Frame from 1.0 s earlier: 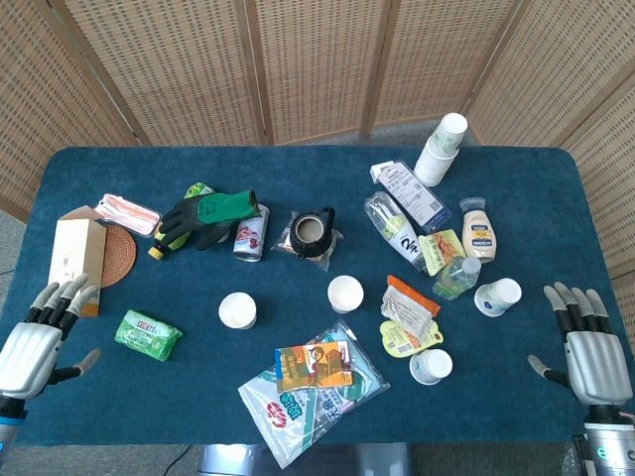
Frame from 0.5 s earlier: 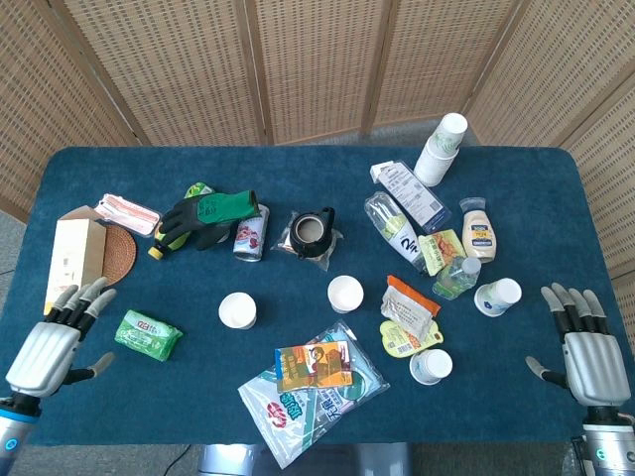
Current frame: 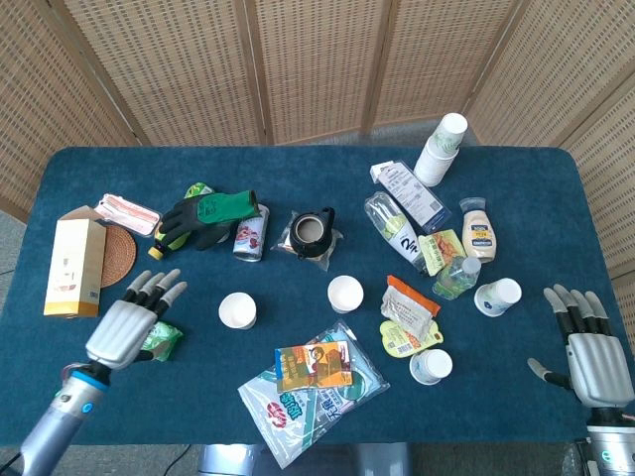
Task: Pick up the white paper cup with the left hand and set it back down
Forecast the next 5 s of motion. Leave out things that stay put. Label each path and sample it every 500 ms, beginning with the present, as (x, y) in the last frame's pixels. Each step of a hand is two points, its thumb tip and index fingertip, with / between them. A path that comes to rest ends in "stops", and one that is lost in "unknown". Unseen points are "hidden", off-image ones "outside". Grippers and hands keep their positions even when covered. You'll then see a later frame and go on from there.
white paper cup: (237, 310) (237, 310) (237, 310) (239, 311) (255, 310) (256, 308) (239, 306) (238, 305) hidden hidden (254, 305)
left robot hand: (164, 347)/(185, 285) (213, 338)/(237, 282) (238, 332)/(262, 279) (241, 331)/(263, 281) (257, 328)/(268, 276) (258, 326)/(265, 275) (231, 328)/(245, 274) (240, 327)/(261, 275) (251, 323)/(274, 277) (251, 322)/(270, 280) (261, 322)/(275, 279)
right robot hand: (530, 361)/(547, 291) (534, 360)/(553, 290) (538, 358)/(560, 288) (539, 358)/(561, 288) (537, 359)/(557, 289) stops

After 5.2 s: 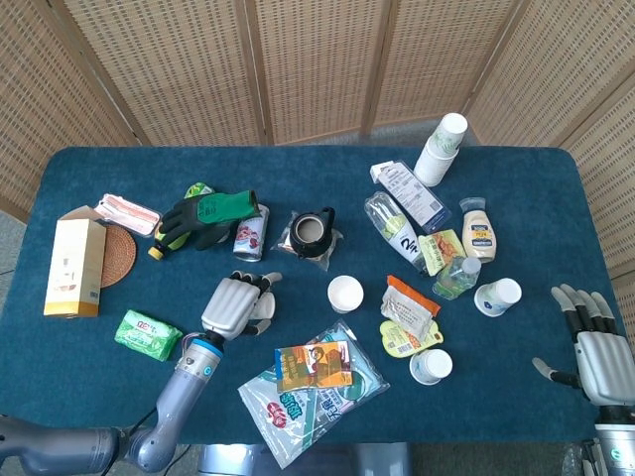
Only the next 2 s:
white paper cup: (254, 305) (261, 309) (257, 314) (249, 319) (246, 320)
left robot hand: (268, 322)/(280, 277) (273, 323)/(275, 272) (269, 325)/(268, 274) (262, 329)/(263, 278) (244, 332)/(246, 277)

